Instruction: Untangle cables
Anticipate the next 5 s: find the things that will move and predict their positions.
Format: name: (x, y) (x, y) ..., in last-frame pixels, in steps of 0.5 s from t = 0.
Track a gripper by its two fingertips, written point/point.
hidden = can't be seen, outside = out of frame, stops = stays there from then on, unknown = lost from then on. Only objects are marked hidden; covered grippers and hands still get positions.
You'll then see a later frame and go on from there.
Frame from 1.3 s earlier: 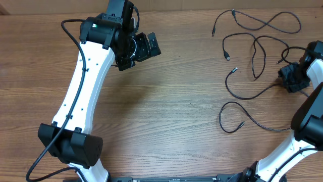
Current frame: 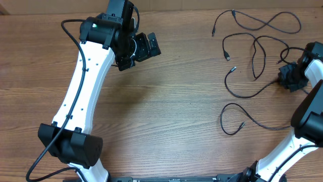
robot's left gripper: (136, 63)/(160, 52) (136, 63)/(160, 52) (136, 63)/(160, 52) (136, 62)/(160, 51) (136, 62)/(160, 50) (136, 62)/(160, 51) (136, 62)/(160, 51) (136, 62)/(160, 51) (136, 63)/(160, 51) (135, 62)/(159, 51) (126, 61)/(151, 51)
robot's right gripper: (280, 79)/(283, 83) (278, 75)/(281, 81) (284, 61)/(294, 79) (274, 59)/(290, 78) (232, 88)/(257, 101) (223, 103)/(237, 111) (218, 106)/(227, 111) (220, 103)/(225, 106) (222, 103)/(232, 108) (221, 73)/(244, 85) (244, 59)/(271, 74)

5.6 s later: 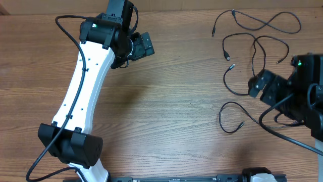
robot's right gripper: (251, 85)/(281, 100) (246, 90)/(275, 105) (254, 91)/(285, 104) (287, 124)/(321, 135) (295, 109)/outside (273, 99)/(302, 109) (272, 100)/(302, 110) (276, 105)/(309, 115) (280, 107)/(313, 118) (281, 107)/(314, 118) (276, 105)/(306, 115)

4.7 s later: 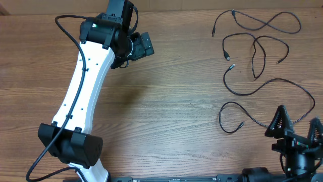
robot's right gripper: (281, 107)/(314, 118) (275, 105)/(304, 114) (272, 100)/(300, 110) (265, 95)/(292, 104) (260, 94)/(286, 101) (255, 94)/(281, 100) (244, 96)/(273, 97) (236, 99)/(265, 97) (232, 103)/(260, 100) stops

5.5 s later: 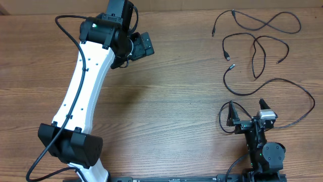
robot's left gripper: (125, 61)/(150, 51) (125, 61)/(150, 51) (125, 61)/(150, 51) (125, 61)/(150, 51) (113, 61)/(139, 52) (89, 52)/(118, 43) (54, 59)/(88, 49) (54, 66)/(90, 63) (59, 81)/(96, 83) (55, 84)/(90, 82) (69, 78)/(103, 79)

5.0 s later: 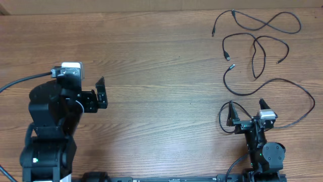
robot's left gripper: (69, 78)/(103, 79) (74, 82)/(106, 84) (74, 86)/(106, 88) (75, 89)/(107, 90) (78, 91)/(109, 93) (80, 94)/(110, 96) (79, 96)/(110, 98) (80, 99)/(110, 100) (80, 100)/(111, 102) (86, 103)/(114, 105) (86, 106)/(113, 107)

